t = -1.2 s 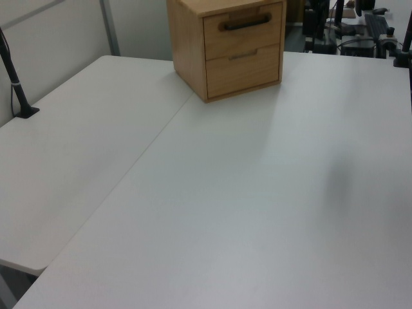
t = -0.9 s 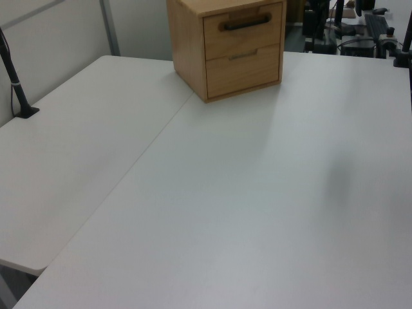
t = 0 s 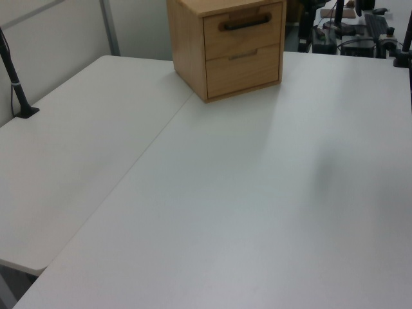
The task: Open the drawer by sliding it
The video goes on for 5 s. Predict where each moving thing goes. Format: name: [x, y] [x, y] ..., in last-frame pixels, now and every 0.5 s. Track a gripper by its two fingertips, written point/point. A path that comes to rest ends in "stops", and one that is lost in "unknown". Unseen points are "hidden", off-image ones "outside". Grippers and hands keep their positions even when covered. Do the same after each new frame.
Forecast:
wooden drawer with black handle: [243, 32] [243, 32] [243, 32] [243, 32] [243, 32] [243, 32] [243, 32] [244, 33] [249, 37] [254, 40] [256, 41]
gripper: [305, 39]/[301, 51] [288, 22]/[292, 38] [263, 12]/[268, 34] [248, 18]/[254, 39] [244, 16]/[248, 33] [245, 23]/[247, 30] [245, 24]/[247, 29] [247, 25]/[248, 29] [257, 31]/[258, 36] [265, 37]/[267, 42] [267, 38]/[269, 45]

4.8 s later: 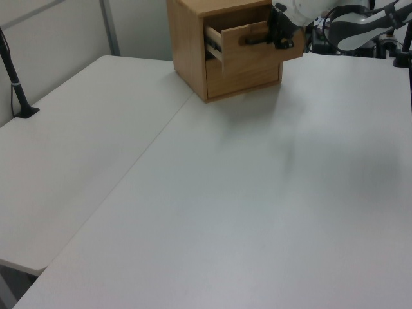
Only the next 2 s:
gripper: [267, 38]/[269, 43] [265, 33]/[271, 51] [273, 29]/[278, 52] [294, 34]/[297, 51] [301, 51]/[294, 66]

